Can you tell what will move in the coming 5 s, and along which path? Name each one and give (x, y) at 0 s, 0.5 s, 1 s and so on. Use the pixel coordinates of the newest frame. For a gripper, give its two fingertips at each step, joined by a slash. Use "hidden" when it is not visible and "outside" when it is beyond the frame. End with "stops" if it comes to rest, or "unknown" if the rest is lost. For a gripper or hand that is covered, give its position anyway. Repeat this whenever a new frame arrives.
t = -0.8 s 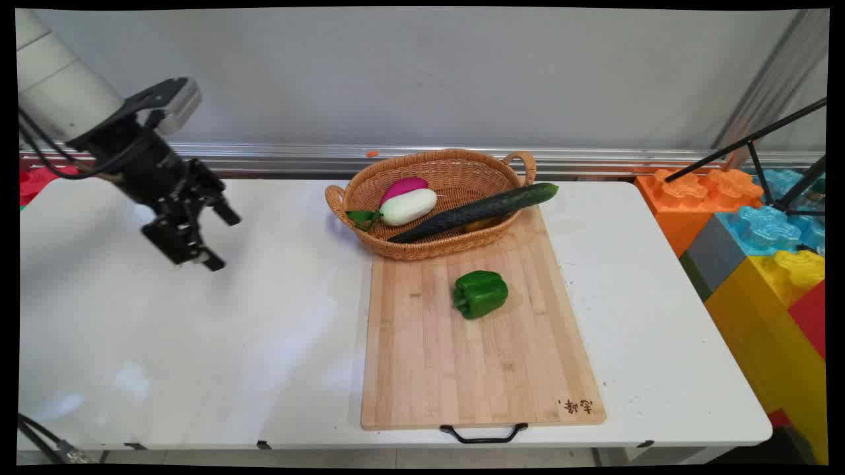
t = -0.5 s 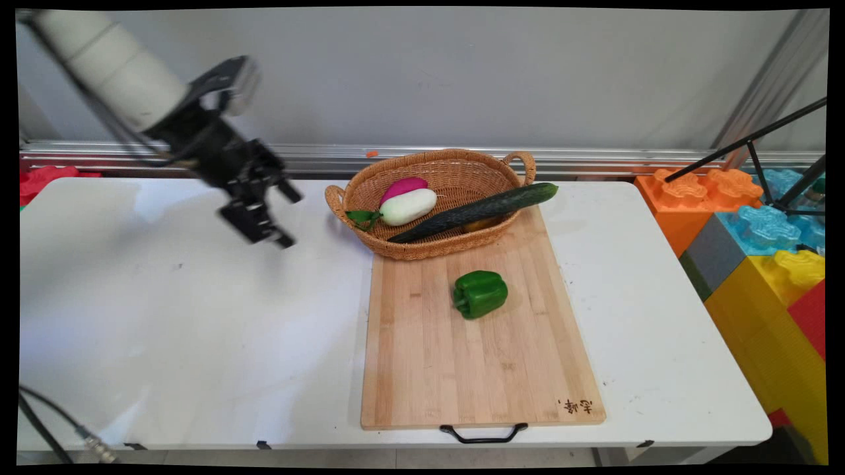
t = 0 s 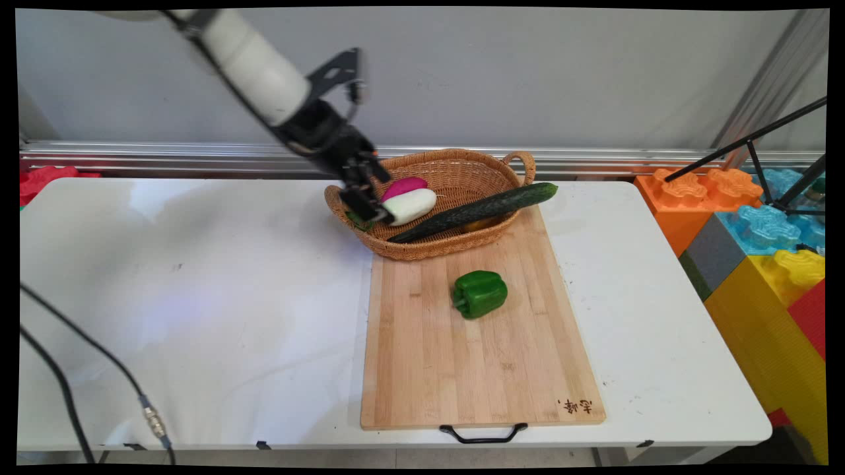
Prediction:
dark green cucumber: (475, 211) (475, 211) (475, 211) (475, 210) (478, 205) (497, 181) (505, 213) (493, 284) (482, 332) (479, 357) (478, 368)
black robot gripper: (389, 219)/(387, 178) (439, 220)/(431, 183) (462, 226)/(453, 193) (476, 226)/(467, 200) (481, 215)/(474, 196) (502, 194)/(494, 173) (511, 228)/(504, 204) (498, 302)/(492, 277) (487, 350)/(481, 324) (485, 373)/(481, 345) (486, 384)/(482, 354)

